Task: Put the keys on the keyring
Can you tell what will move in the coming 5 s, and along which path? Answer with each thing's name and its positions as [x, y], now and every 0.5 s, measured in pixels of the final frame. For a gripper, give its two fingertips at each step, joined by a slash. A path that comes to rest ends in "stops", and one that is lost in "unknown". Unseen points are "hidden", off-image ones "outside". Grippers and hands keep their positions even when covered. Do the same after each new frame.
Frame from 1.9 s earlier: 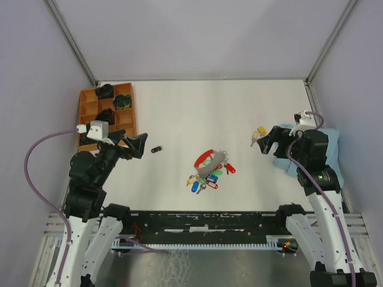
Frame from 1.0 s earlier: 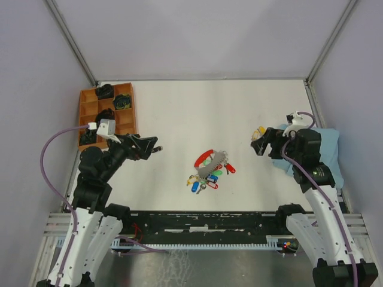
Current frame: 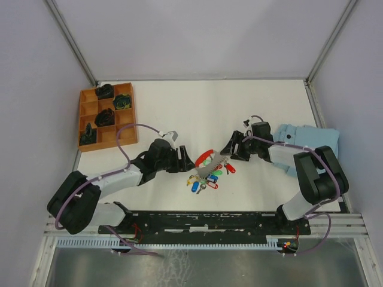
red-handled metal keyring with tagged keys: [210, 169] [209, 169] [209, 170] [209, 171] [208, 170] [198, 159] [191, 151] [186, 144] [188, 147] [189, 149] [190, 151]
robot's left gripper: [183, 166]/[194, 165] [190, 167]/[199, 167] [193, 166]/[202, 165] [192, 166]/[200, 165] [202, 167]/[202, 167] [193, 156]/[193, 156] [184, 141]/[184, 141] [183, 139]/[183, 139] [185, 144]/[185, 144] [187, 147]/[187, 147] [188, 148]/[188, 148]
robot's right gripper: [221, 153]/[231, 157] [216, 150]/[221, 152] [217, 152]/[217, 152] [215, 146]/[215, 146] [215, 146]/[215, 146] [215, 142]/[219, 142] [212, 147]/[217, 143] [206, 152]/[211, 144] [202, 152]/[206, 145] stops

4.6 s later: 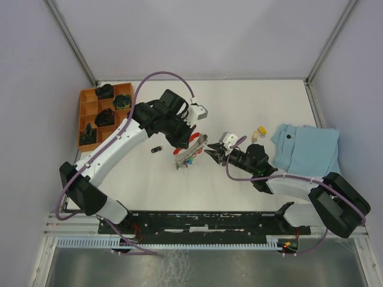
red-handled metal keyring with tagged keys: [190, 150] [191, 151] [191, 151] [192, 152] [192, 152] [193, 153] [193, 158] [191, 167] [188, 173] [187, 175] [187, 177]
robot's left gripper: [187, 147]/[187, 147] [188, 148]/[188, 148] [189, 149]/[189, 149] [189, 149]/[189, 149] [189, 149]/[189, 149] [190, 149]/[190, 149] [189, 153]/[189, 153] [187, 163]/[188, 164] [172, 167]/[181, 166] [178, 161]/[187, 159] [189, 165]/[193, 164]
robot's right gripper: [204, 150]/[206, 146] [204, 149]/[206, 145] [206, 148]/[207, 146] [205, 150]/[207, 147] [205, 149]/[207, 146] [205, 148]/[206, 146] [207, 151]/[207, 151] [208, 160]/[208, 160] [201, 160]/[201, 160] [200, 163]/[200, 163] [201, 165]/[202, 164]

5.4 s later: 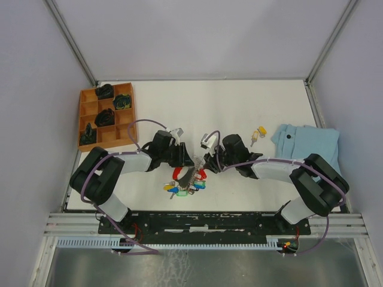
robot's right gripper: [203, 166]/[206, 161] [201, 162]/[203, 160] [203, 169]/[205, 167] [199, 165]/[203, 161] [200, 162]/[204, 158] [202, 164]/[206, 160] [206, 163]/[209, 160] [207, 159]/[210, 156] [208, 164]/[211, 162] [205, 163]/[208, 161] [204, 164]/[206, 163]

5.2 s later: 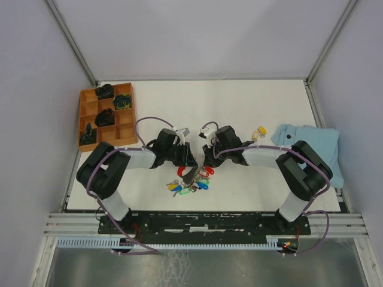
red-handled metal keyring with tagged keys: [192, 176] [193, 175] [194, 174] [198, 171] [196, 166] [193, 172] [192, 175] [191, 178] [191, 179] [190, 178] [189, 177]
robot's left gripper: [194, 165]/[197, 165] [194, 165]/[197, 165] [195, 166]/[197, 166] [191, 157]/[194, 158] [181, 159]/[187, 165] [189, 156]/[193, 164] [194, 158]/[196, 165] [199, 162]/[200, 165] [200, 164]/[200, 164] [197, 162]/[197, 162] [194, 158]/[194, 158]
robot's right gripper: [205, 164]/[206, 163] [206, 163]/[206, 163] [206, 161]/[206, 161] [200, 151]/[200, 151] [198, 150]/[198, 150] [198, 157]/[198, 157] [200, 162]/[200, 162] [200, 163]/[200, 163] [200, 163]/[200, 163] [201, 162]/[206, 144] [208, 146]/[222, 134]

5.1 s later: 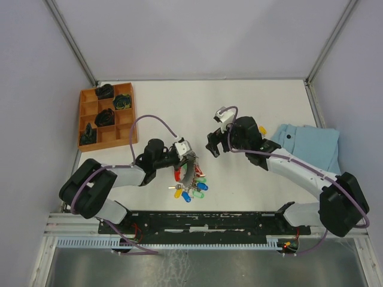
robot's left gripper: [194, 158]/[194, 158] [194, 157]/[194, 157] [195, 159]/[195, 159] [196, 158]/[196, 158] [196, 158]/[196, 158] [196, 156]/[196, 156] [197, 156]/[197, 156] [197, 155]/[197, 155] [194, 153]/[194, 154] [190, 150]/[192, 152] [188, 147]/[190, 150]
robot's right gripper: [207, 146]/[221, 134] [203, 161]/[213, 149] [199, 158]/[208, 147] [205, 151]/[214, 141] [200, 158]/[203, 152] [198, 154]/[200, 150] [197, 154]/[199, 151] [198, 152]/[198, 152] [196, 151]/[196, 151] [194, 149]/[194, 149] [193, 150]/[193, 150]

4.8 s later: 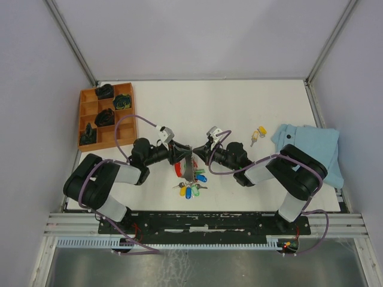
robot's left gripper: [189, 148]/[191, 151] [189, 149]/[191, 152] [190, 150]/[191, 152] [191, 150]/[191, 151] [191, 149]/[191, 150] [191, 149]/[191, 149] [191, 151]/[191, 151] [195, 158]/[195, 158] [196, 160]/[196, 160] [197, 161]/[197, 161] [197, 164]/[197, 164]
robot's right gripper: [193, 150]/[193, 150] [193, 149]/[193, 149] [191, 150]/[191, 150] [191, 151]/[191, 151] [192, 150]/[192, 150] [192, 150]/[192, 150] [195, 151]/[196, 149] [201, 158]/[203, 153] [204, 164]/[206, 158] [202, 165]/[205, 160] [203, 161]/[206, 158]

